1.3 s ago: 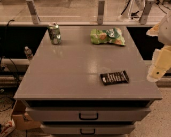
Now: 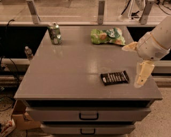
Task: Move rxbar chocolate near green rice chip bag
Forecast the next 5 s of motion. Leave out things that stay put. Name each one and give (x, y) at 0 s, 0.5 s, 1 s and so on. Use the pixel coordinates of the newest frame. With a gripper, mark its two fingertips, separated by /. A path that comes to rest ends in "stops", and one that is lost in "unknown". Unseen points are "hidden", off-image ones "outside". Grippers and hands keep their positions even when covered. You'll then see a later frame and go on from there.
black chocolate rxbar: (115, 78) (115, 78) (115, 78) (115, 78) (115, 78) (114, 78) (119, 74) (125, 67) (126, 65) (127, 58) (127, 49)
robot gripper: (122, 49)/(136, 86) (119, 54)/(134, 90) (116, 57)/(131, 93) (114, 61)/(128, 92) (113, 70)/(122, 89) (114, 72)/(119, 84) (119, 68)/(123, 78) (126, 61)/(129, 72) (127, 58)/(131, 69) (129, 52)/(130, 62) (129, 44)/(130, 52)

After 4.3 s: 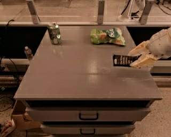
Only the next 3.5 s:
black chocolate rxbar: (127, 61) (127, 52) (124, 47) (120, 44) (118, 45) (117, 46) stops
robot gripper: (128, 55)/(130, 65) (129, 46)/(130, 56) (126, 42)/(127, 50) (121, 40)/(122, 47) (120, 40)/(120, 47) (118, 42)/(119, 49) (119, 37)/(121, 55) (124, 32)/(124, 55)

